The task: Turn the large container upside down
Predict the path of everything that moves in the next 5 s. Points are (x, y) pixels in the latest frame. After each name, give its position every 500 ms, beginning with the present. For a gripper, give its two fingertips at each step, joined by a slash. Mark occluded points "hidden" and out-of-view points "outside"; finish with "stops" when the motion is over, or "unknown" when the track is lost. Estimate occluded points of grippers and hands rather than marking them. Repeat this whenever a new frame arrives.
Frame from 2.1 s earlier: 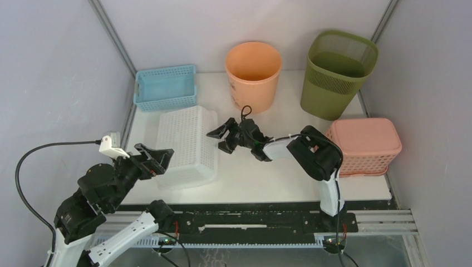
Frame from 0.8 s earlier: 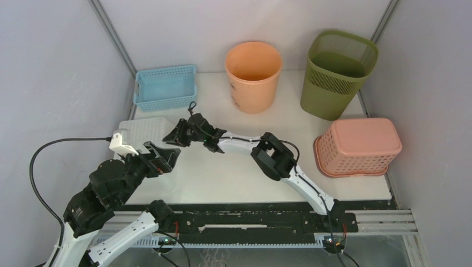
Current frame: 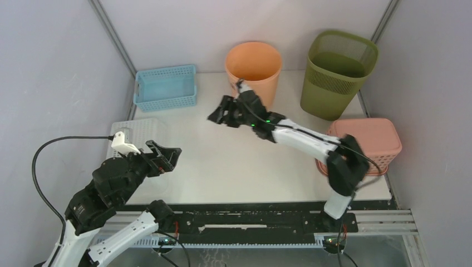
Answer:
orange bucket: (253, 77) (253, 77) (253, 77) (253, 77) (253, 77) (253, 77) (253, 77) (253, 77) (257, 79) (261, 94) (265, 119)
robot's left gripper: (161, 152)/(180, 148) (185, 154)/(205, 149) (176, 167)/(194, 156) (162, 165)/(176, 149) (166, 154)/(179, 139) (185, 151)/(201, 144) (188, 157)/(204, 150) (191, 157)/(207, 151) stops
robot's right gripper: (208, 119)/(219, 121) (285, 151)/(297, 156) (308, 148)/(320, 155) (289, 144)/(303, 149) (273, 141)/(287, 142) (248, 91)/(264, 87) (233, 76)/(246, 66) (233, 81)/(242, 72) (238, 84)/(238, 84) (236, 95)/(236, 95) (237, 129)/(237, 129)

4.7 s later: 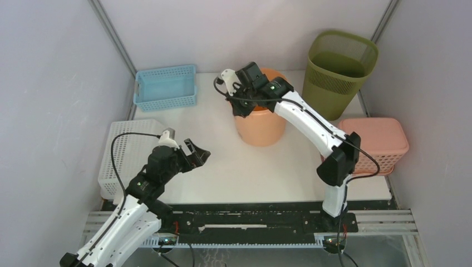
orange bucket: (262, 106) (267, 130) (269, 133) (271, 133) (269, 130) (258, 109) (232, 104) (231, 96) (225, 57) (215, 53) (206, 70)
robot's left gripper: (193, 158)/(209, 152) (191, 161)/(206, 155) (191, 162)/(206, 156) (191, 162)/(207, 156) (192, 161)/(208, 155) (191, 160)/(206, 155) (190, 162)/(205, 156) (189, 164)/(204, 158) stops
robot's right gripper: (235, 113)/(235, 113) (239, 143)/(240, 141) (243, 152)/(249, 146) (245, 149)/(246, 149) (245, 146)/(245, 146) (248, 98)/(248, 98) (241, 90)/(241, 91) (248, 86)/(248, 86) (246, 55)/(246, 55) (236, 56)/(236, 56) (227, 72)/(227, 72)

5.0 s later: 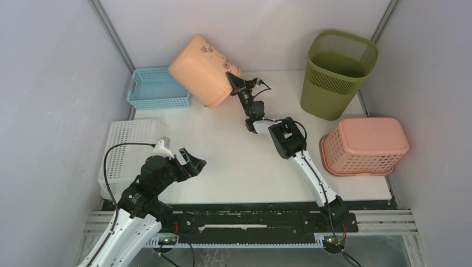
orange bucket: (205, 72) (211, 76) (220, 83) (228, 91) (229, 93) (229, 93) (229, 93) (229, 93) (229, 93) (231, 90) (237, 82)
robot's left gripper: (189, 167)/(205, 162) (189, 167)/(205, 162) (190, 167)/(205, 162) (190, 167)/(205, 162) (192, 163)/(208, 158) (192, 164)/(208, 158) (195, 167)/(211, 160) (197, 165)/(213, 158) (203, 167)/(219, 162) (199, 138)/(216, 129) (210, 126)/(225, 118)
robot's right gripper: (227, 73)/(227, 73) (237, 81)/(233, 89) (243, 97)/(243, 110) (252, 111)/(258, 124) (229, 156)/(242, 157) (229, 186)/(243, 179) (235, 188)/(250, 182) (237, 185)/(251, 180) (240, 188)/(255, 183) (246, 187)/(259, 182) (254, 190)/(268, 186)

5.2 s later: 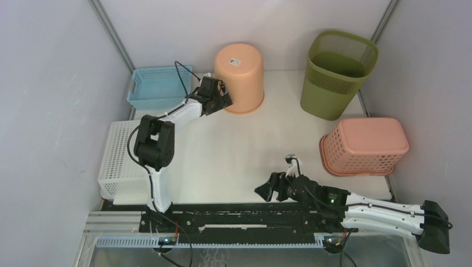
orange bucket: (240, 78) (245, 71) stops
large green bin: (338, 74) (338, 74) (338, 74) (338, 74) (338, 74) (338, 74) (338, 74) (338, 76) (339, 81) (301, 93) (286, 117)
robot's left gripper: (216, 109)/(231, 103) (228, 94)/(244, 89) (220, 103)/(237, 99) (219, 143)/(238, 142) (207, 147)/(225, 146) (207, 154)/(225, 152) stops
robot's right gripper: (256, 190)/(270, 187) (259, 190)/(273, 187) (258, 191)/(272, 188) (255, 193)/(269, 190) (272, 116)/(290, 117) (296, 69)/(318, 69) (307, 64)/(329, 64) (301, 65)/(316, 63) (301, 68)/(302, 67) (272, 79)/(273, 79) (250, 130)/(251, 128)

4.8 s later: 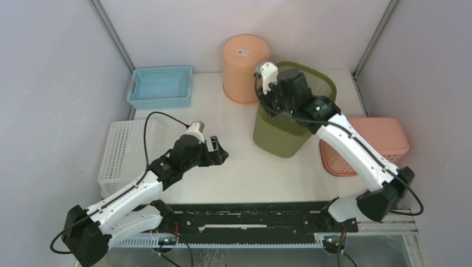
large green bin: (293, 108) (280, 123) (276, 126) (276, 126) (276, 126) (276, 126) (275, 126) (274, 124) (259, 123) (239, 131) (228, 130)
robot's left gripper: (209, 155)/(227, 154) (207, 156)/(225, 154) (207, 156)/(225, 154) (206, 155)/(225, 154) (203, 156)/(221, 154) (202, 158)/(220, 156) (203, 158)/(221, 156) (202, 158)/(220, 155) (197, 158)/(215, 155) (188, 156)/(206, 152) (184, 155)/(202, 150)
robot's right gripper: (261, 103)/(262, 102) (246, 146)/(251, 139) (251, 145)/(259, 135) (247, 122)/(258, 116) (230, 125)/(243, 120) (239, 131)/(244, 129) (244, 133)/(244, 133) (247, 127)/(247, 127) (259, 113)/(259, 113) (253, 120)/(253, 120) (250, 114)/(250, 114)

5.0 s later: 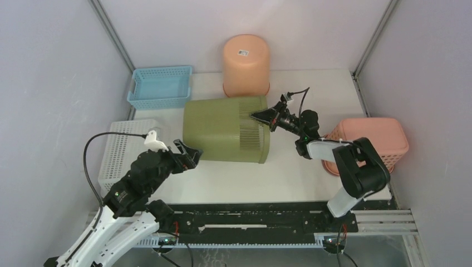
large green bin: (227, 129) (217, 107) (191, 107) (167, 109) (169, 109) (178, 110) (192, 113) (208, 118) (219, 121) (225, 120) (235, 117)
robot's left gripper: (184, 154)/(201, 150) (171, 146)/(188, 142) (167, 144)/(183, 140) (166, 145)/(182, 140) (165, 144)/(182, 140) (165, 144)/(182, 140) (167, 143)/(183, 138) (177, 139)/(195, 133) (172, 135)/(192, 128) (168, 130)/(182, 121) (205, 132)/(215, 129)
robot's right gripper: (250, 114)/(250, 114) (249, 93)/(249, 93) (218, 94)/(218, 94) (199, 97)/(199, 97) (203, 101)/(202, 102) (219, 105)/(214, 115) (235, 115)/(231, 125) (245, 126)/(246, 138) (261, 137)/(268, 150) (264, 141)/(272, 146) (271, 152)/(282, 155)

